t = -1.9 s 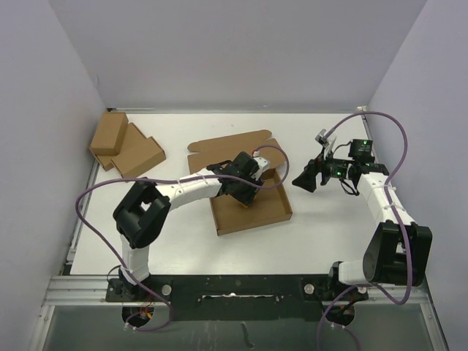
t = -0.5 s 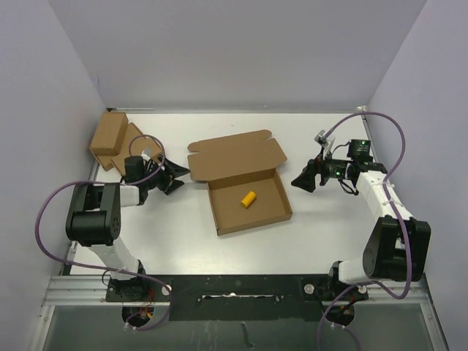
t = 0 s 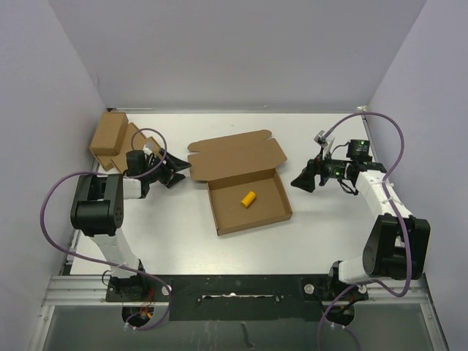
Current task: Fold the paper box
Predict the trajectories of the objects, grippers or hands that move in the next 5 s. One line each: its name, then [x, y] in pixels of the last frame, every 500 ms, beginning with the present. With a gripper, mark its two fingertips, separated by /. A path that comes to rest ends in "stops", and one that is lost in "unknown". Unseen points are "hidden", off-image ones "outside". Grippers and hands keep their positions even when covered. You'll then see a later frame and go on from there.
brown cardboard box with lid: [242, 182] [242, 182] [242, 182] [241, 183] [245, 187] [246, 188] [245, 188] [245, 188] [244, 189] [244, 189] [253, 183]
small yellow cylinder: [249, 199] [249, 199] [249, 199] [246, 206] [246, 218] [247, 226] [249, 233] [250, 235] [251, 235] [251, 235] [263, 228]
robot's left gripper: [184, 175]/[190, 165] [186, 172]/[191, 162] [191, 165]/[193, 161] [192, 161]/[193, 160] [199, 157]/[200, 157] [200, 158]/[201, 158] [200, 158]/[201, 158] [195, 158]/[204, 162] [184, 140]/[194, 143] [195, 146]/[199, 146] [202, 151]/[203, 151]
robot's right gripper: [292, 183]/[303, 171] [291, 183]/[302, 171] [291, 183]/[302, 171] [291, 183]/[302, 171] [292, 181]/[303, 170] [299, 163]/[309, 157] [295, 161]/[296, 159] [296, 160]/[296, 160] [296, 161]/[296, 161] [296, 162]/[296, 161] [297, 153]/[298, 152]

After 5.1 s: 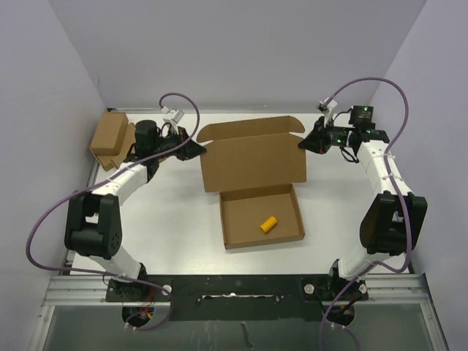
brown cardboard box with lid: [256, 181] [255, 163] [254, 153] [256, 151] [258, 157] [259, 162] [259, 168] [260, 174] [263, 179] [268, 179] [269, 180]
small yellow cylinder: [268, 224] [271, 208] [271, 194] [272, 188] [275, 192] [276, 195] [273, 192] [262, 176] [258, 167] [261, 171] [263, 173]
robot's left gripper: [206, 149]/[206, 149] [215, 132]/[217, 133] [216, 125]/[218, 125] [219, 130]/[221, 130] [221, 137]/[223, 138] [222, 143]/[224, 143] [223, 152]/[224, 152] [223, 161]/[225, 161] [227, 170]/[229, 170] [230, 171]/[232, 172] [232, 172]/[233, 172]
robot's right gripper: [298, 145]/[299, 144] [292, 131]/[294, 130] [291, 121]/[293, 121] [291, 130]/[293, 130] [292, 134]/[294, 133] [293, 141]/[295, 140] [293, 153]/[296, 152] [292, 167]/[295, 166] [287, 187]/[303, 176] [304, 197]/[321, 181] [320, 194]/[332, 170]

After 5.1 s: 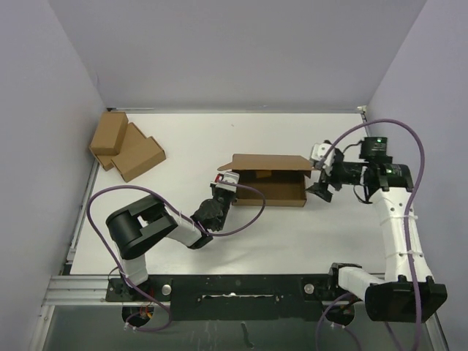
brown cardboard box with lid: [269, 180] [269, 180] [269, 179] [269, 181] [269, 184] [269, 186] [270, 189] [271, 193] stops
robot's left gripper: [232, 172]/[233, 172] [232, 172]/[233, 172] [232, 175]/[234, 175] [214, 181]/[228, 189] [201, 179]/[211, 181] [213, 188]/[221, 188] [222, 193]/[232, 193] [228, 194]/[239, 194] [226, 197]/[238, 197] [225, 197]/[236, 197] [212, 197]/[228, 197]
robot's right gripper: [306, 189]/[313, 162] [283, 180]/[284, 162] [284, 168]/[284, 166] [284, 170]/[284, 168] [284, 183]/[284, 181] [284, 199]/[284, 197] [283, 205]/[282, 203] [285, 225]/[281, 202] [297, 185]/[309, 169] [302, 181]/[313, 184] [302, 184]/[306, 187]

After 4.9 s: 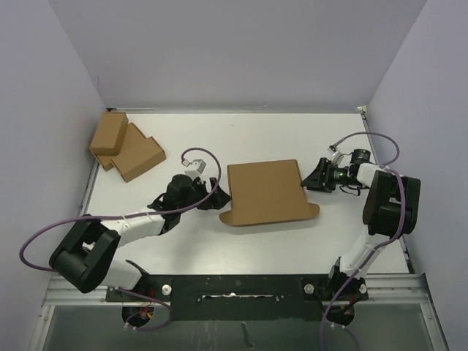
brown cardboard box with lid: [268, 194] [271, 194] [272, 194] [271, 193] [272, 193] [272, 190] [267, 185] [250, 163] [245, 164] stops
robot's left gripper: [214, 197]/[230, 197] [212, 199]/[227, 194] [222, 206]/[236, 199] [223, 204]/[237, 196] [228, 203]/[240, 196] [238, 201]/[245, 195] [233, 197]/[240, 190] [220, 180]/[226, 167] [217, 179]/[223, 164] stops
robot's right gripper: [302, 184]/[307, 187] [306, 184]/[307, 186] [306, 182]/[310, 188] [304, 185]/[306, 187] [306, 185]/[307, 187] [306, 185]/[307, 187] [312, 170]/[322, 170] [276, 193]/[276, 163] [264, 193]/[259, 165] [259, 184]/[256, 158] [258, 175]/[257, 159]

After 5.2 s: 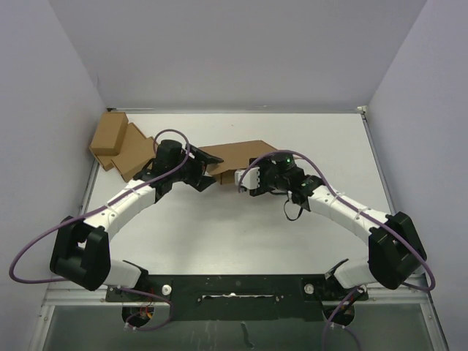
brown cardboard box with lid: [243, 162] [242, 153] [247, 152] [247, 161] [241, 181] [242, 189] [242, 189] [233, 191] stops
robot's left gripper: [217, 178]/[222, 161] [209, 171]/[215, 147] [185, 175]/[194, 154] [184, 180]/[199, 170] [223, 172]/[232, 168] [238, 181]/[246, 178] [238, 182]/[247, 178] [239, 181]/[248, 177] [240, 181]/[249, 178] [234, 172]/[245, 169] [196, 179]/[213, 177]
robot's right gripper: [258, 176]/[258, 159] [264, 172]/[268, 156] [267, 147]/[276, 134] [254, 165]/[259, 166] [249, 177]/[252, 184] [251, 184]/[259, 190] [260, 186]/[272, 186] [247, 196]/[257, 190] [249, 193]/[257, 190] [266, 183]/[273, 181] [270, 165]/[278, 163]

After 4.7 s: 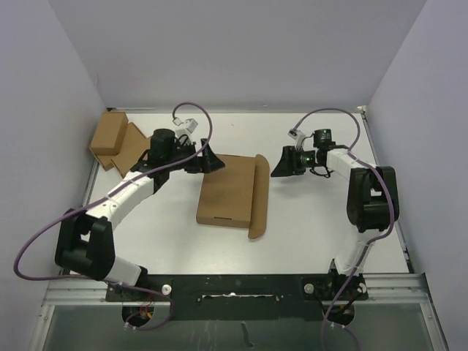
brown cardboard box with lid: [231, 193] [231, 193] [231, 193] [231, 194] [230, 197] [228, 198] stops
robot's left gripper: [208, 165]/[224, 165] [197, 183]/[212, 181] [238, 182]/[247, 184] [245, 186]/[252, 186] [244, 185]/[250, 185] stops
robot's right gripper: [271, 176]/[279, 175] [267, 156]/[271, 154] [262, 158]/[265, 157] [261, 160]/[262, 160] [261, 168]/[262, 167] [257, 179]/[258, 174] [257, 187]/[259, 180] [266, 182]/[268, 168] [256, 242]/[250, 224] [244, 253]/[237, 239] [243, 244]/[241, 238]

